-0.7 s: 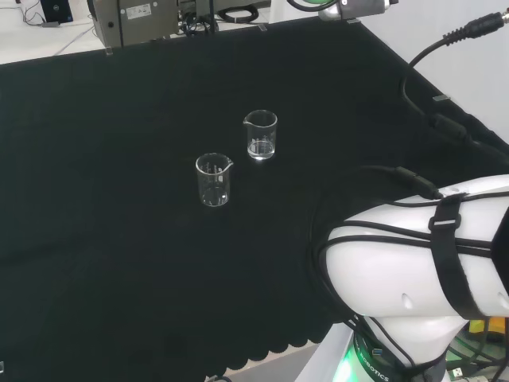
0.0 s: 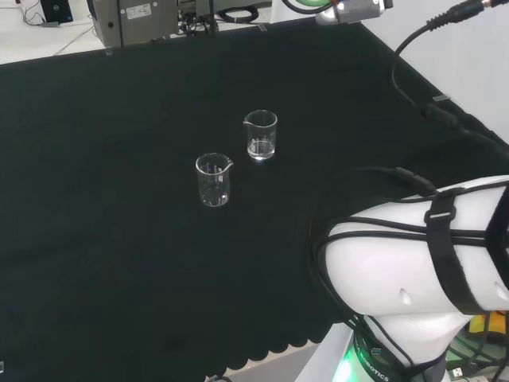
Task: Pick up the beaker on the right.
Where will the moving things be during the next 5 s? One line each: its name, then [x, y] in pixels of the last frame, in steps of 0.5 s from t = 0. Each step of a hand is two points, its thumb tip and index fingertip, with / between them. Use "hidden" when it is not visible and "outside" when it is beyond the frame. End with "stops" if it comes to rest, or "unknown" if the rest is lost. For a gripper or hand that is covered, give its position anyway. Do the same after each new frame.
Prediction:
robot hand: outside outside outside [262, 42]/[268, 10] [271, 59]/[279, 23] [270, 74]/[275, 40] [267, 93]/[270, 59] [266, 111]/[266, 78] [265, 123]/[263, 91] [264, 130]/[261, 94] [261, 133]/[258, 97]

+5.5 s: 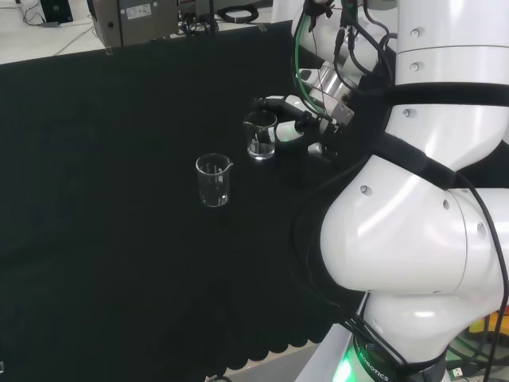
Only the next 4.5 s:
glass beaker with clear liquid: [261, 135] [261, 135] [261, 135] [259, 135] [258, 135] [258, 135] [256, 135] [254, 136] [258, 132] [262, 112]
robot hand: [258, 136]/[254, 103] [255, 137]/[253, 101] [255, 137]/[252, 103] [252, 138]/[249, 104] [251, 139]/[249, 104] [250, 139]/[249, 105] [248, 140]/[247, 107] [246, 142]/[241, 117] [247, 138]/[247, 116] [251, 120]/[253, 96]

